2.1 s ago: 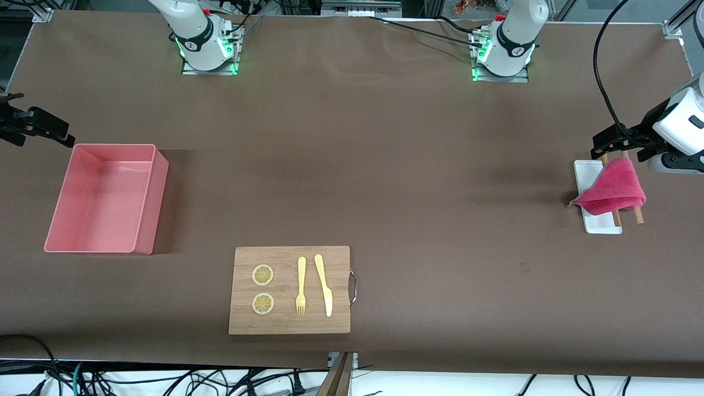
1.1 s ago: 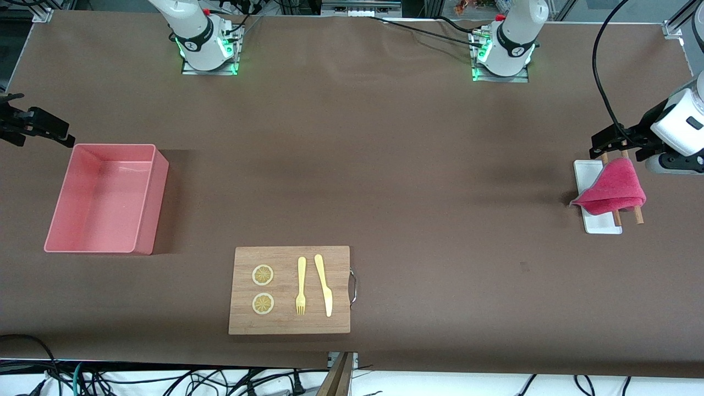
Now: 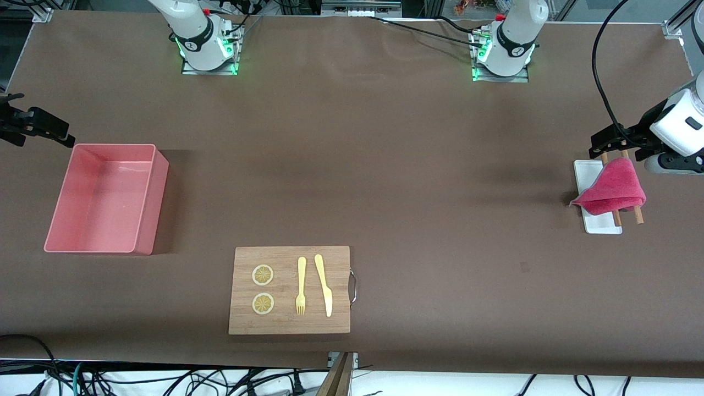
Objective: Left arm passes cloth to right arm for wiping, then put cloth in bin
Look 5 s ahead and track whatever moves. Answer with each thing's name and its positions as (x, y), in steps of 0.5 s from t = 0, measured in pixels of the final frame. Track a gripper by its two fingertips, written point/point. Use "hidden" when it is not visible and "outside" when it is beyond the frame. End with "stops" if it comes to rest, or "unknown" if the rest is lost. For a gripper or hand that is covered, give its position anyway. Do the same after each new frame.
pink cloth: (612, 190) (612, 190) (612, 190) (612, 190) (612, 190) (612, 190) (612, 190) (612, 190) (614, 191) (567, 197) (501, 204)
robot's left gripper: (592, 154)/(634, 156) (587, 151)/(629, 153) (549, 155)/(588, 160) (541, 174)/(575, 184) (556, 188)/(584, 204) (567, 189)/(588, 207) (577, 194)/(591, 207) (585, 202)/(586, 202) (586, 200)/(587, 200) (562, 185)/(562, 185) (518, 187)/(518, 187)
robot's right gripper: (25, 142)/(71, 144) (25, 142)/(71, 144) (25, 142)/(71, 144) (25, 142)/(71, 144) (26, 144)/(72, 145) (29, 146)/(74, 147) (30, 146)/(75, 147) (50, 152)/(92, 153) (77, 161)/(113, 163) (135, 168)/(162, 183) (190, 175)/(212, 197)

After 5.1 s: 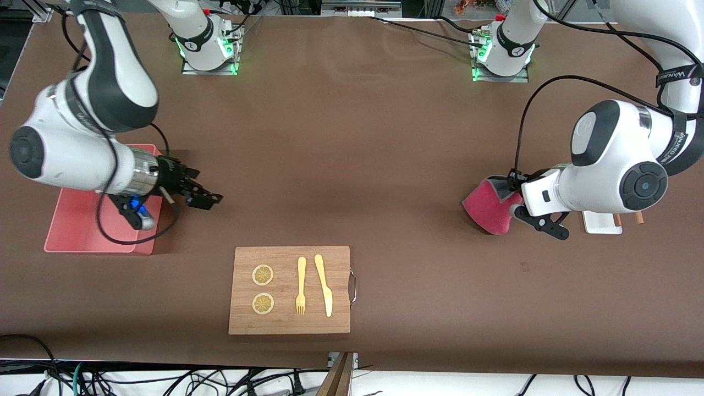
pink cloth: (491, 205) (445, 189) (401, 214) (374, 212) (370, 211) (370, 210) (366, 204) (359, 199) (357, 201) (351, 199) (345, 196)
robot's left gripper: (511, 186)/(511, 186) (459, 184)/(460, 184) (404, 197)/(404, 197) (375, 200)/(375, 199) (372, 200)/(372, 199) (373, 201)/(374, 201) (357, 189)/(357, 188) (350, 184)/(351, 184) (351, 185)/(351, 184) (351, 185)/(351, 184) (353, 191)/(358, 185)
robot's right gripper: (199, 176)/(220, 199) (254, 185)/(269, 212) (294, 195)/(305, 223) (316, 186)/(327, 213) (321, 182)/(333, 210) (324, 183)/(334, 211) (331, 181)/(341, 209) (336, 180)/(345, 209) (336, 197)/(338, 205) (333, 204)/(333, 205) (331, 206)/(331, 207)

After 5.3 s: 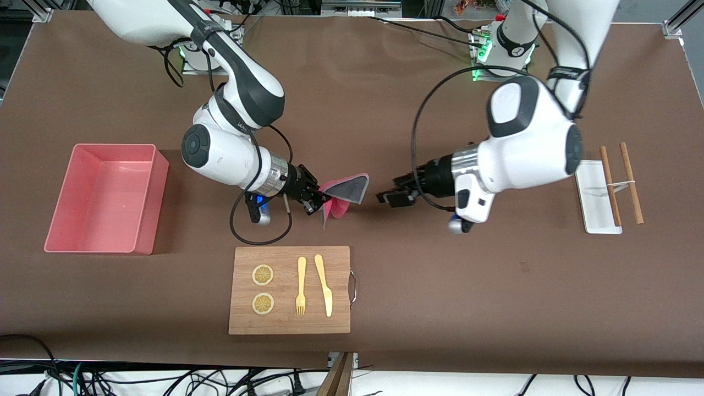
pink cloth: (342, 195) (316, 192) (290, 190) (254, 190) (227, 192) (250, 190) (302, 189) (290, 192) (257, 195) (224, 198) (136, 174)
robot's left gripper: (380, 197)/(395, 183) (465, 183)/(497, 171) (531, 172)/(572, 171) (571, 142)/(613, 143) stops
robot's right gripper: (327, 197)/(328, 198) (321, 175)/(322, 175) (284, 186)/(284, 186) (232, 199)/(232, 199) (204, 204)/(204, 204) (248, 203)/(248, 203) (297, 200)/(298, 200) (295, 199)/(295, 200) (230, 208)/(230, 208) (204, 202)/(205, 202) (108, 169)/(109, 169)

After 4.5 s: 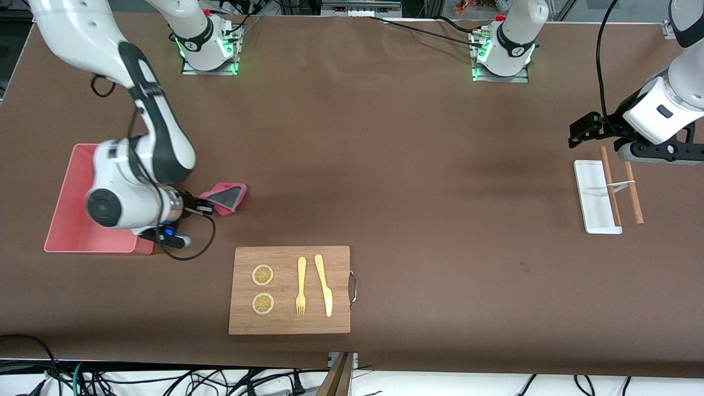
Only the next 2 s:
pink cloth: (224, 198) (136, 175) (91, 168) (115, 188) (120, 197)
robot's right gripper: (204, 202)/(205, 202) (109, 169)/(110, 169) (72, 168)/(73, 168) (104, 197)/(105, 197) (91, 205)/(111, 205)

